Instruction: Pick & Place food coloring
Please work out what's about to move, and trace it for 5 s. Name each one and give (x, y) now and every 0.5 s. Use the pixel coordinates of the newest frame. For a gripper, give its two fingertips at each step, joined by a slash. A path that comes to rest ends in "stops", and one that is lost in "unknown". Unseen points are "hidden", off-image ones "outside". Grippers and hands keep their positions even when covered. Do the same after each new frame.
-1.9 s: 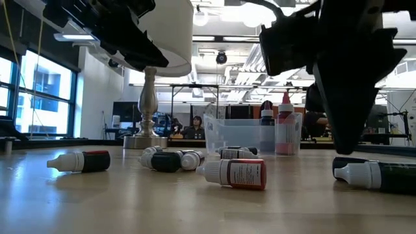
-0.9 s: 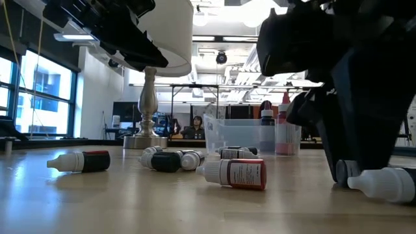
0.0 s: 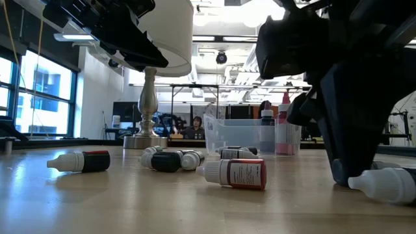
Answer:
small dark blue dropper bottle: (364, 174) (242, 92) (246, 109) (248, 123) (248, 142) (248, 146) stops
small dark blue dropper bottle: (153, 153) (153, 153) (153, 153) (153, 153) (153, 153) (153, 153) (138, 153) (130, 153) (126, 153) stops
robot's left gripper: (165, 62)/(158, 55) (165, 62)/(159, 55) (166, 64)/(160, 56) (155, 80)/(152, 72) (149, 129)/(152, 123) (152, 140)/(156, 138) (153, 150)/(158, 149) (166, 135)/(164, 136) (128, 132)/(125, 133) (129, 145)/(127, 147) (124, 163)/(121, 166)
robot's right gripper: (347, 183)/(339, 183) (233, 90)/(235, 90) (242, 125)/(243, 124) (244, 126)/(245, 125) (241, 79)/(242, 81) (249, 33)/(248, 39) (251, 29)/(249, 36) (253, 29)/(251, 36) (261, 40)/(258, 46) (257, 46)/(255, 53) (274, 28)/(269, 42)

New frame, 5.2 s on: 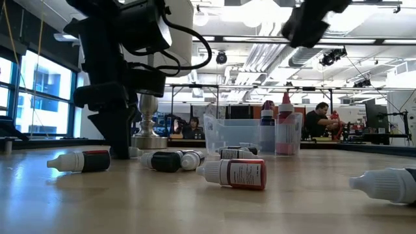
small dark green dropper bottle: (404, 186) (404, 186) (404, 186) (404, 186) (404, 186) (404, 186) (404, 186) (402, 185) (353, 151) (274, 105) (247, 115)
small dark blue dropper bottle: (126, 153) (164, 129) (201, 122) (229, 121) (222, 139) (217, 147) stops
robot's left gripper: (125, 164)/(122, 167) (168, 132)/(168, 132) (235, 80)/(237, 78) (233, 125)/(236, 125) (241, 89)/(245, 87) (207, 69)/(208, 65) (171, 30)/(169, 24) (166, 30)/(158, 19) (165, 34)/(158, 22) (165, 35)/(159, 23) (160, 42)/(155, 29)
robot's right gripper: (301, 29)/(292, 44) (383, 7)/(356, 25) (415, 68)/(384, 84) (361, 87)/(346, 95) (337, 35)/(320, 49) (351, 38)/(318, 63) (407, 109)/(366, 121) outside/(384, 182) (407, 211)/(379, 200) (237, 73)/(239, 72) (231, 118)/(232, 117)

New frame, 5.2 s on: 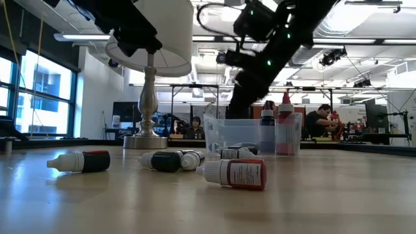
small dark green dropper bottle: (237, 119) (238, 133) (239, 148) stops
small dark dropper bottle with white label: (239, 156) (239, 156) (239, 156) (237, 156) (235, 117) (239, 111) (242, 133) (242, 146) stops
small black dropper bottle with red stripe: (79, 161) (79, 161) (79, 161) (79, 161) (79, 161) (79, 161) (79, 161) (79, 161) (79, 161) (79, 161) (114, 146)
robot's left gripper: (160, 46)/(155, 35) (129, 96)/(121, 83) (118, 112)/(110, 99) (122, 111)/(114, 99) (125, 111)/(117, 101) (131, 111)/(124, 103) (143, 110)/(139, 104) (99, 113)/(92, 94) (82, 131)/(76, 114) (79, 140)/(69, 132) (81, 167)/(72, 167)
robot's right gripper: (229, 116)/(230, 114) (215, 79)/(215, 81) (238, 135)/(236, 135) (237, 165)/(235, 163) (216, 97)/(217, 97) (238, 124)/(239, 124) (236, 117)/(238, 116) (229, 66)/(227, 70) (237, 49)/(233, 52) stops

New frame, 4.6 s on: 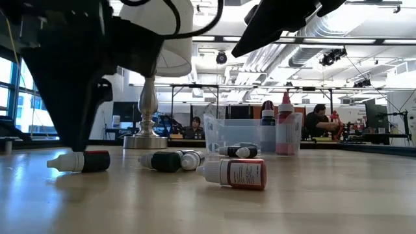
small black dropper bottle with red stripe: (79, 161) (123, 143) (167, 124) (219, 98) (229, 119) (228, 128) (228, 135) (228, 144) stops
small red dropper bottle: (232, 174) (232, 174) (232, 174) (232, 174) (232, 174) (232, 174) (232, 174) (232, 174) (236, 173) (240, 171) (241, 152)
robot's left gripper: (77, 148)/(68, 144) (81, 168)/(71, 168) (132, 152)/(131, 152) (227, 91)/(228, 90) (228, 129)/(228, 130) (230, 132)/(230, 134) (223, 73)/(222, 67) (186, 37)/(183, 29) (169, 56)/(164, 48) stops
robot's right gripper: (239, 49)/(234, 53) (238, 49)/(233, 52) (254, 48)/(249, 52) (310, 44)/(302, 52) (314, 29)/(304, 39) (311, 16)/(302, 29) (306, 8)/(297, 24) (264, 65)/(258, 76) (218, 148)/(220, 149) (233, 188)/(232, 182) (207, 90)/(209, 89)

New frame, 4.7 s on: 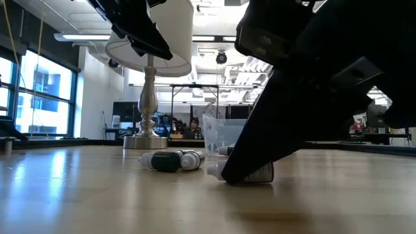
small dark green dropper bottle: (238, 148) (238, 148) (238, 148) (246, 148) (259, 149) stops
small red dropper bottle: (242, 171) (240, 140) (239, 116) (240, 131) (240, 147) stops
small dark green dropper bottle: (160, 161) (160, 161) (160, 161) (160, 161) (160, 161) (168, 149) (189, 119) (210, 89) (216, 102) (219, 126) (221, 146)
small white-capped dropper bottle: (192, 161) (192, 161) (192, 161) (192, 161) (192, 161) (195, 161) (201, 161) (207, 161) stops
robot's left gripper: (170, 56)/(166, 49) (169, 56)/(167, 49) (168, 91)/(164, 87) (162, 116)/(157, 110) (154, 109)/(138, 103) (148, 161)/(131, 161) (155, 165)/(142, 166) (195, 103)/(191, 100) (236, 92)/(236, 92) (227, 120)/(229, 121) (195, 54)/(194, 46)
robot's right gripper: (228, 186)/(228, 183) (225, 83)/(227, 82) (233, 118)/(235, 117) (230, 112)/(232, 111) (229, 92)/(230, 93) (235, 82)/(235, 84) (247, 69)/(246, 73) (268, 56)/(264, 62) (341, 90)/(334, 93) (327, 74)/(323, 75) (262, 112)/(258, 109)

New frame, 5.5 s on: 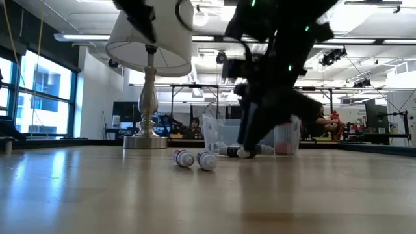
small black dropper bottle: (229, 151) (229, 151) (229, 151) (229, 151) (229, 151) (229, 151) (229, 151) (234, 151) (241, 151) stops
robot's left gripper: (154, 45)/(151, 39) (134, 71)/(132, 65) (132, 77)/(130, 71) (133, 76)/(130, 71) (144, 70)/(142, 64) (163, 97)/(161, 94) (215, 127)/(217, 126) (227, 149)/(231, 151) (229, 148)/(232, 150) (234, 139)/(238, 142) (241, 138)/(244, 141)
robot's right gripper: (246, 148)/(240, 141) (249, 153)/(242, 146) (251, 160)/(246, 155) (242, 115)/(241, 112) (242, 119)/(242, 117) (243, 111)/(243, 107) (285, 74)/(283, 76) (307, 86)/(303, 87) (295, 113)/(293, 114) (297, 122)/(295, 123) (295, 121)/(293, 122)

